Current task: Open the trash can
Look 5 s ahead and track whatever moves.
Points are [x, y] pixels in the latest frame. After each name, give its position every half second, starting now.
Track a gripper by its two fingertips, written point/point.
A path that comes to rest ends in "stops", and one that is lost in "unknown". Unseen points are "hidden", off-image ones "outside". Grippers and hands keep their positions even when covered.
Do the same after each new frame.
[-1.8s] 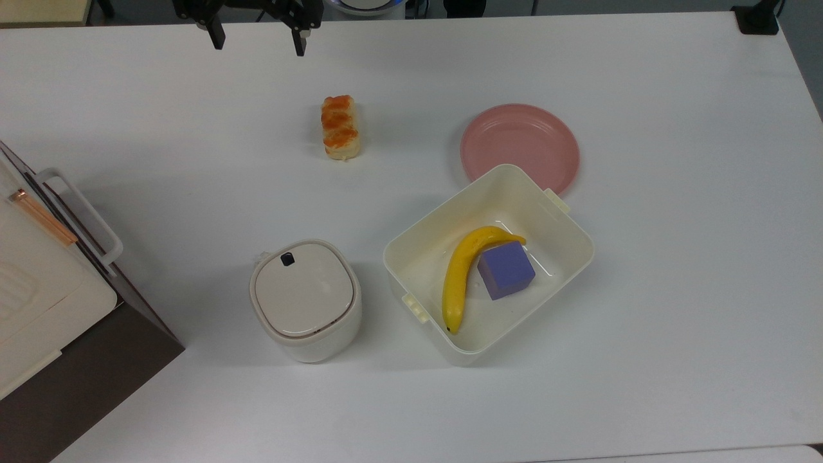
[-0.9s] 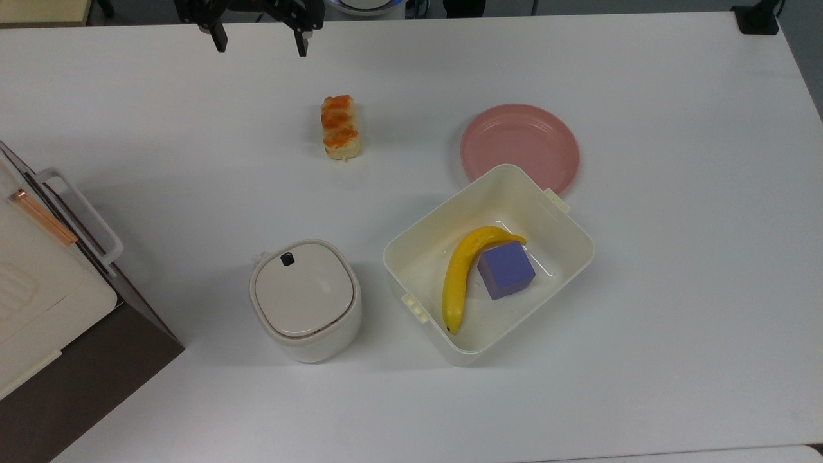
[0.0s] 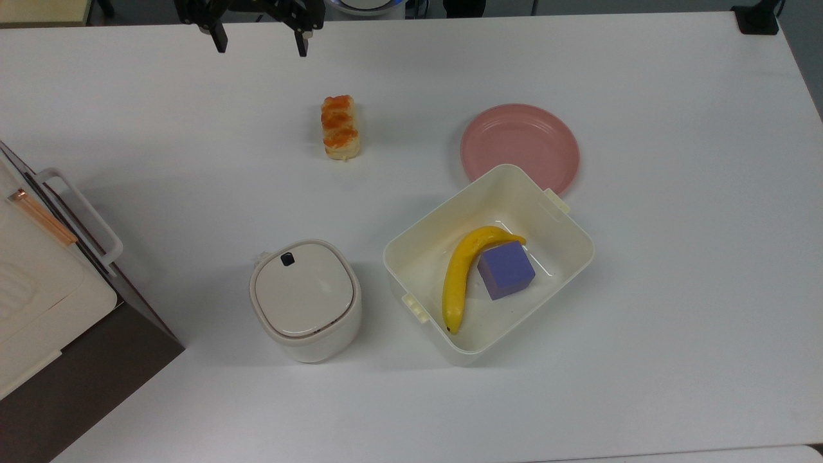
gripper: [229, 52]/[302, 56] [229, 54]/[301, 57] [229, 54]/[302, 57] [229, 54]/[302, 57] [230, 55]/[302, 57] [230, 55]/[302, 57] [230, 55]/[302, 57] [244, 62]/[294, 63] [288, 110]/[288, 110] [282, 186]/[283, 186] [284, 227]/[285, 228]

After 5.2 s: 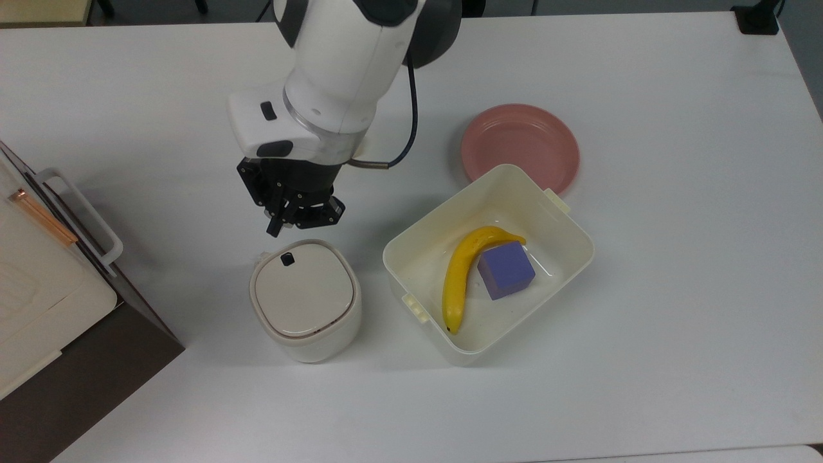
gripper: [275, 234]/[275, 234] [276, 256]/[276, 256] [282, 263]/[283, 263] [278, 266]/[279, 266] [278, 268]/[278, 268] [278, 268]/[279, 269] [271, 255]/[272, 255] [236, 205]/[236, 206] [251, 124]/[252, 124] [254, 70]/[254, 70] [258, 50]/[260, 50]

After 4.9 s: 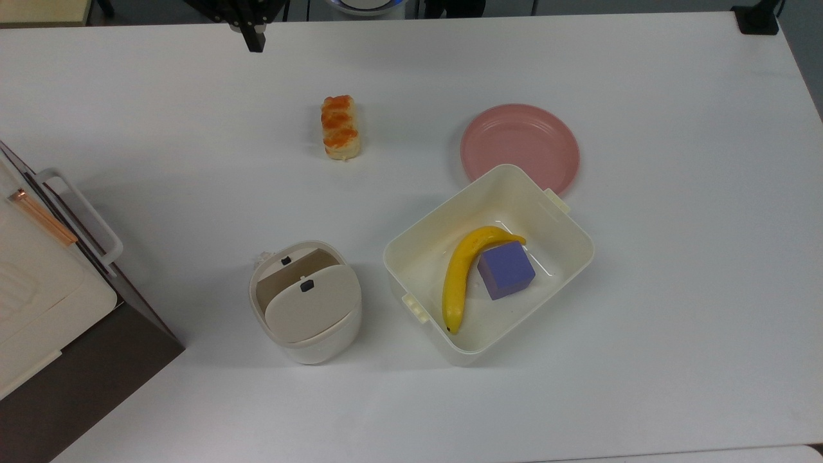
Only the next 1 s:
gripper: [258, 52]/[260, 52] [266, 43]/[268, 43] [250, 42]/[298, 42]

